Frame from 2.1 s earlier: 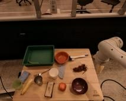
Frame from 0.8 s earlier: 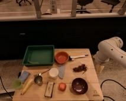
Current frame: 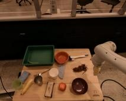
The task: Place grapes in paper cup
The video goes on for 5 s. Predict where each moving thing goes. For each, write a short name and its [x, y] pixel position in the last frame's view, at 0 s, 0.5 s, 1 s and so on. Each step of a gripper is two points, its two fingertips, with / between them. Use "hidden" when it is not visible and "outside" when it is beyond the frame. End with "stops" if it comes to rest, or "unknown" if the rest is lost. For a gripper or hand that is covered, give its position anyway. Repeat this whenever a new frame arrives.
robot's right gripper: [95, 75]/[91, 61] [93, 75]/[89, 62] [92, 75]/[87, 63] [91, 75]/[86, 63] [90, 75]/[85, 63] [90, 75]/[84, 64] [89, 75]/[83, 64] stops

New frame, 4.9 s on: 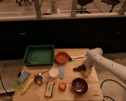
robot's right gripper: [88, 75]/[83, 65] [88, 75]/[83, 65] [88, 75]/[83, 65] [88, 75]/[83, 65] [88, 76]/[83, 65] [88, 75]/[83, 65] [89, 75]/[83, 65] [89, 75]/[83, 65] [88, 76]/[82, 65] [85, 75]/[79, 66] [82, 72]/[80, 69]

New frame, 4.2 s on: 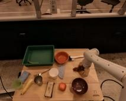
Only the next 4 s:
robot's right gripper: [86, 75]/[80, 65] [84, 74]/[80, 67] [82, 70]/[81, 69] [82, 69]/[82, 68] [83, 67]/[82, 66] [82, 67]/[82, 66] [82, 67]/[81, 66] [81, 66]/[81, 66] [80, 66]/[80, 66]

